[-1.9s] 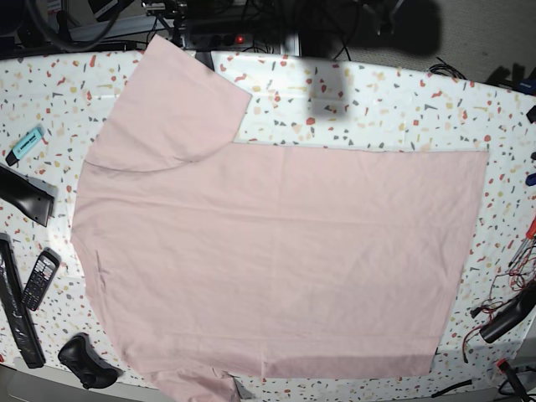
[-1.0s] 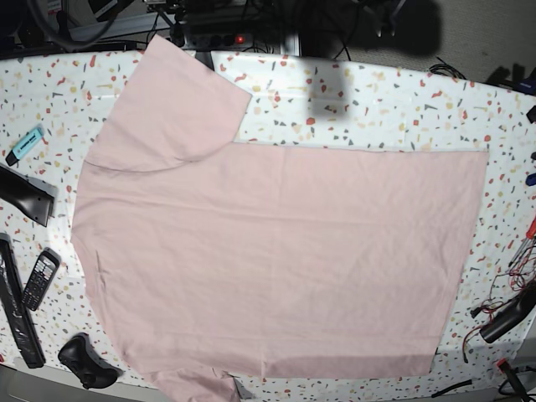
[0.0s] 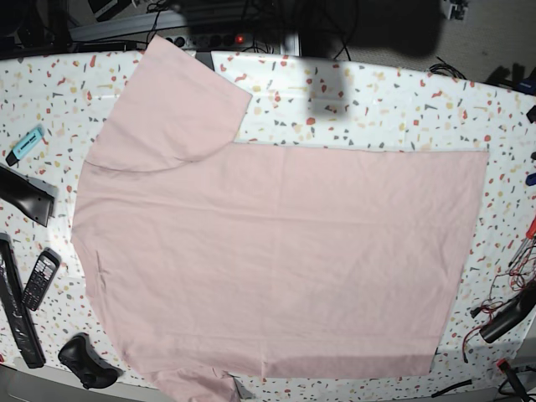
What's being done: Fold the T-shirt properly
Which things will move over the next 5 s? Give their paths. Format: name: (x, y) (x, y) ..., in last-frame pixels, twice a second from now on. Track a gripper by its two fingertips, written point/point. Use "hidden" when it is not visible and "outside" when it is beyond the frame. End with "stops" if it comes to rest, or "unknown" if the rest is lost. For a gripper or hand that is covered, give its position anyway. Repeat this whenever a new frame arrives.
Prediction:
robot's left gripper: (443, 10)/(435, 8) (480, 62)/(473, 56) (481, 124)/(474, 114) (484, 162)/(477, 149) (462, 176)/(458, 163) (466, 173)/(464, 161) (458, 174)/(455, 162) (455, 165)/(455, 164) (460, 165)/(460, 164) (465, 165)/(465, 164) (454, 165)/(453, 165)
robot's right gripper: outside (160, 7)/(156, 12) (155, 40)/(151, 46) (149, 61)/(145, 66) (142, 82)/(137, 87) (140, 81)/(135, 86) (140, 81)/(135, 86) (132, 83)/(128, 88) (138, 113)/(122, 126) (129, 105)/(117, 119) (137, 99)/(129, 115)

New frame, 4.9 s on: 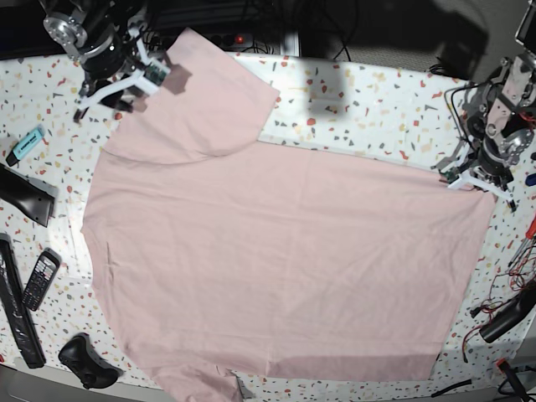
pink T-shirt: (267, 245) (267, 245) (267, 246) (266, 247) (266, 241) (273, 212) (279, 184) (277, 190) (274, 204) (274, 208) (279, 201)
robot's left gripper: (458, 164)/(458, 163) (450, 167)/(450, 167) (449, 167)/(449, 167) (447, 167)/(447, 167) (445, 162)/(445, 161) (463, 116)/(462, 116) (475, 74)/(474, 73) (481, 96)/(480, 95) (482, 174)/(481, 174) (496, 178)/(495, 177) (499, 111)/(498, 110)
robot's right gripper: (140, 99)/(131, 115) (133, 110)/(127, 126) (159, 120)/(155, 135) (156, 126)/(155, 127) (141, 122)/(141, 123) (117, 82)/(117, 83) (120, 48)/(120, 49) (110, 99)/(110, 100) (114, 136)/(113, 137) (112, 142)/(112, 143) (112, 141)/(111, 142)

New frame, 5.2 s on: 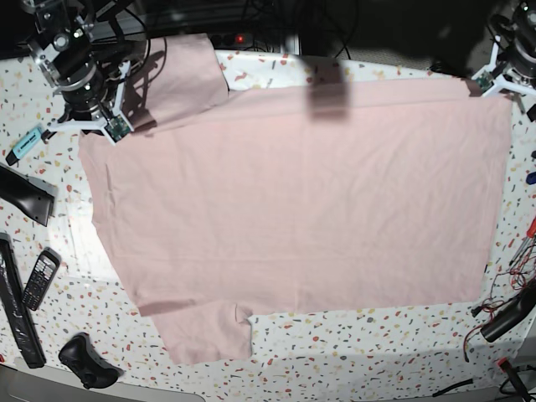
pink T-shirt: (281, 198) (280, 201) (276, 207) stops
robot's left gripper: (508, 96)/(507, 96) (516, 157)/(515, 157) (498, 174)/(498, 174) (487, 185)/(487, 184) (483, 188)/(483, 188) (499, 198)/(479, 185) (494, 207)/(473, 194) stops
robot's right gripper: (112, 141)/(112, 142) (112, 141)/(111, 142) (110, 160)/(109, 160) (106, 171)/(106, 172) (104, 175)/(104, 175) (117, 176)/(103, 186) (115, 90)/(104, 101) (123, 81)/(110, 97) (135, 77)/(119, 96) (141, 86)/(137, 91) (135, 121)/(134, 121)

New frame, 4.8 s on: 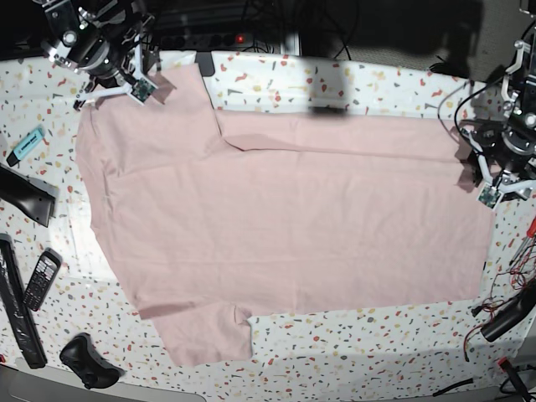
robot's left gripper: (494, 207)/(474, 193) (494, 207)/(474, 193) (492, 206)/(472, 192) (493, 205)/(472, 192) (493, 203)/(472, 190) (480, 200)/(459, 187) stops
robot's right gripper: (138, 95)/(137, 96) (137, 138)/(136, 138) (166, 189)/(165, 190) (158, 139)/(144, 149) (163, 99)/(149, 110) (85, 113)/(70, 117) (81, 113)/(68, 115) (92, 102)/(80, 104) (97, 100)/(86, 102) (99, 107)/(88, 110) (101, 106)/(95, 108)

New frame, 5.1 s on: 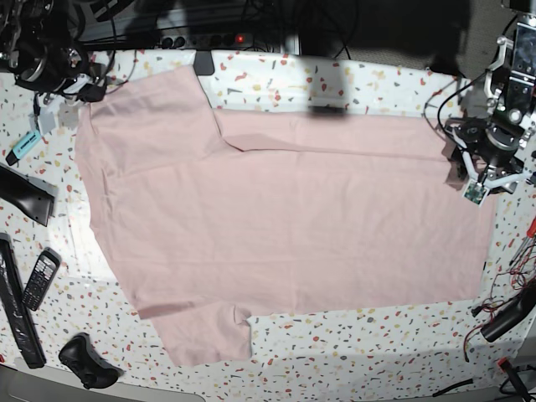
robot's right gripper: (99, 107)/(98, 107) (106, 133)/(105, 133) (144, 189)/(144, 190) (201, 222)/(200, 222) (153, 241)/(152, 241) (131, 260)/(131, 260) (146, 256)/(146, 256) (175, 204)/(174, 204) (262, 166)/(261, 166) (236, 168)/(235, 168) (274, 143)/(258, 152)

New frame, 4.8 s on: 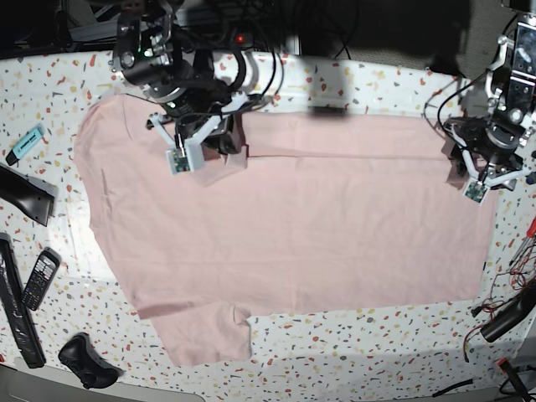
pink T-shirt: (276, 214) (276, 214) (276, 214) (276, 214) (276, 214) (276, 214) (276, 214) (277, 214) (275, 200) (272, 185) (270, 180)
robot's left gripper: (479, 197)/(458, 185) (479, 197)/(458, 185) (479, 197)/(458, 185) (476, 259)/(453, 248) (490, 302)/(471, 299) (489, 237)/(489, 237) (467, 174)/(467, 174) (458, 159)/(458, 159) (455, 129)/(455, 129) (455, 104)/(455, 104) (451, 93)/(451, 93)
robot's right gripper: (241, 164)/(240, 164) (263, 134)/(248, 146) (191, 122)/(179, 137) (126, 203)/(111, 208) (114, 240)/(100, 241) (129, 208)/(129, 208) (114, 174)/(113, 174) (121, 145)/(121, 145) (115, 108)/(115, 108) (101, 82)/(101, 82) (74, 84)/(74, 84)

